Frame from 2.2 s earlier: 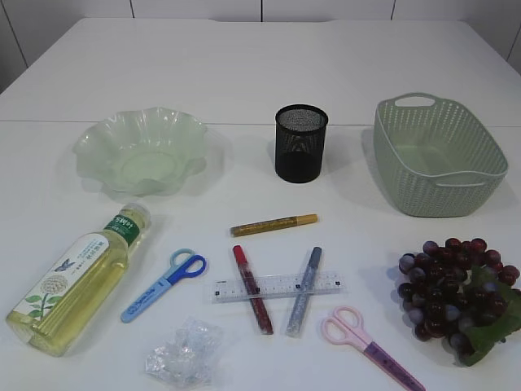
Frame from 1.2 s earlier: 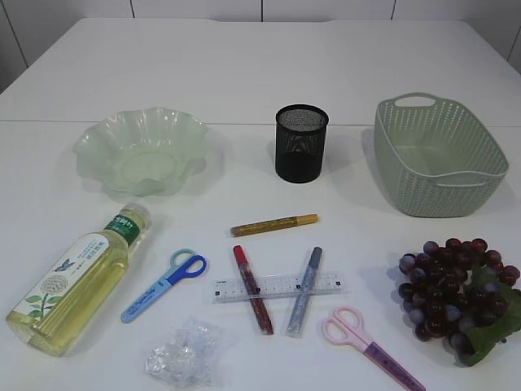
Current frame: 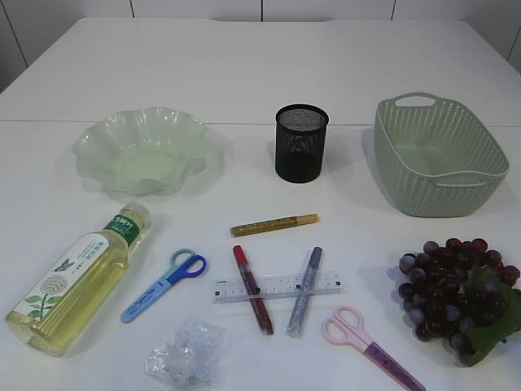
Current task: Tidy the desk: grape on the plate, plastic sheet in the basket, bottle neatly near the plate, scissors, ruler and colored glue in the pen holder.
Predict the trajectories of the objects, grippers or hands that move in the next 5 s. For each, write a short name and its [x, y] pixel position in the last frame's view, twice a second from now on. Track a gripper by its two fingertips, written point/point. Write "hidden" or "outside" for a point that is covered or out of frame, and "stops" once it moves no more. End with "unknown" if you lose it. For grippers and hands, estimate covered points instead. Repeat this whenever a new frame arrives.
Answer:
bunch of dark red grapes: [460, 299] [460, 299] [460, 299] [460, 299] [460, 300] [461, 301] [462, 304] [464, 309] [466, 313] [468, 317] [471, 322]
robot's right gripper: outside/[392, 70] [460, 232]/[516, 253] [421, 215]/[465, 248] [437, 234]/[479, 264] [431, 239]/[470, 268] [420, 248]/[458, 277] [427, 260]/[465, 289] [426, 268]/[465, 296] [425, 270]/[464, 299] [425, 273]/[465, 302] [436, 284]/[458, 300]

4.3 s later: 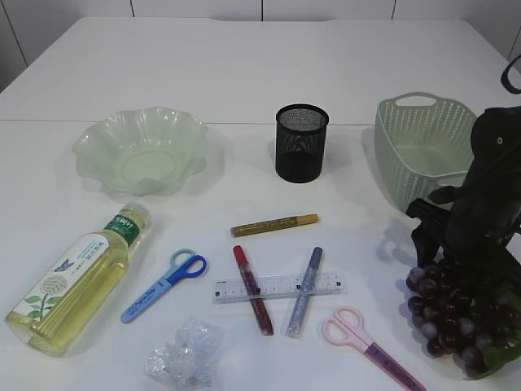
bunch of dark red grapes: [467, 315] [470, 320] [472, 325] [493, 334] [501, 310] [511, 273] [513, 224] [479, 166] [412, 131] [388, 123] [364, 114]
robot's left gripper: outside outside outside outside outside outside outside outside [56, 142]/[64, 157] [149, 120]/[152, 130] [192, 111]/[196, 135]
robot's right gripper: [425, 271]/[464, 300] [431, 280]/[461, 302] [438, 289]/[461, 303] [461, 291]/[487, 300] [479, 257]/[507, 265] [503, 216]/outside outside [462, 123]/[486, 129] [381, 45]/[396, 59] outside outside

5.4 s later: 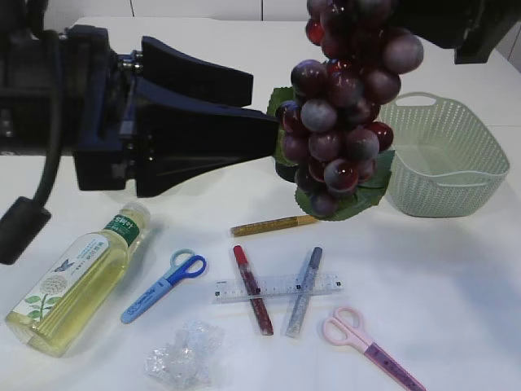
bunch of dark red grapes: [345, 104] [362, 110] [371, 118] [370, 111] [369, 105] [366, 97] [361, 87] [361, 88] [362, 87] [355, 96] [353, 99]
robot's left gripper: [256, 94]/[276, 131] [327, 99]/[353, 138] [354, 102]/[377, 129] [358, 100]/[382, 114] [351, 93]/[383, 103] [348, 103]/[380, 117] [335, 98]/[371, 117] [321, 99]/[356, 125] [294, 90]/[330, 120] [262, 110]/[294, 143] [246, 132]/[269, 163]
robot's right gripper: outside outside outside/[331, 6] stops

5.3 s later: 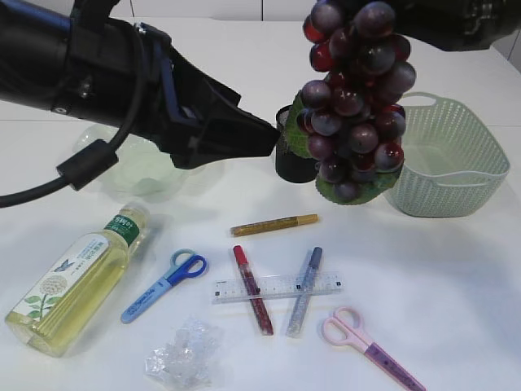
bunch of dark red grapes: [353, 98] [362, 99] [363, 96] [364, 92] [360, 94] [358, 92] [362, 88] [367, 83] [373, 83] [376, 83] [379, 82]
robot's left gripper: [239, 108]/[273, 138] [269, 107]/[308, 138] [290, 97]/[331, 120] [306, 106]/[346, 125] [310, 88]/[353, 101] [320, 78]/[364, 87] [341, 78]/[389, 90] [349, 84]/[384, 90] [358, 87]/[374, 90] [361, 87]/[377, 90] [365, 87]/[381, 89]
robot's right gripper: outside/[332, 4] outside/[332, 3] outside/[333, 2] outside outside outside outside outside outside outside outside

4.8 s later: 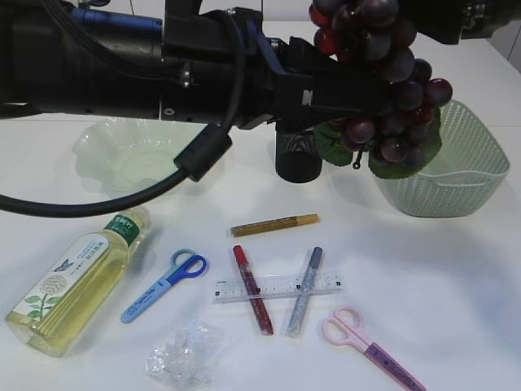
bunch of dark red grapes: [379, 83] [379, 82] [374, 78] [369, 76] [359, 77] [321, 74] [265, 71] [218, 84] [171, 96] [135, 110] [144, 130]
robot's left gripper: [364, 87]/[380, 90] [365, 81]/[380, 84] [361, 81]/[376, 84] [356, 80]/[371, 84] [349, 81]/[364, 85] [307, 76]/[323, 80] [250, 67]/[266, 69] [144, 50]/[161, 50] [107, 49]/[121, 48] [134, 107]/[147, 106] [143, 127]/[156, 127]

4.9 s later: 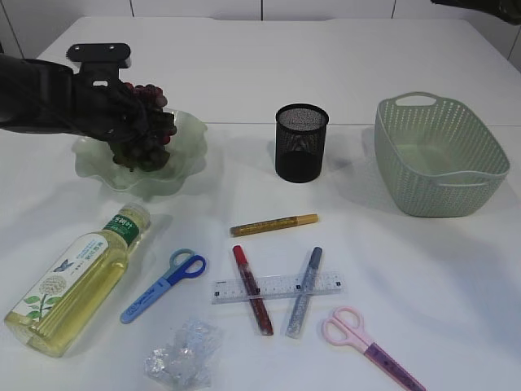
bunch of dark red grapes: [143, 127] [147, 141] [155, 146] stops
robot's left gripper: [142, 124]/[155, 124] [133, 127]/[156, 127] [127, 122]/[151, 122] [169, 67]/[192, 67] [226, 135]/[240, 146] [137, 200]/[163, 207] [134, 212]/[164, 219] [112, 316]/[149, 330] [137, 315]/[181, 338] [154, 342]/[198, 372] [158, 355]/[201, 385]
robot's right gripper: outside outside outside outside outside [360, 25]/[396, 31] [376, 143]/[406, 134] [446, 228]/[494, 231] [450, 229]/[498, 232] [457, 234]/[506, 235] [457, 234]/[506, 235]

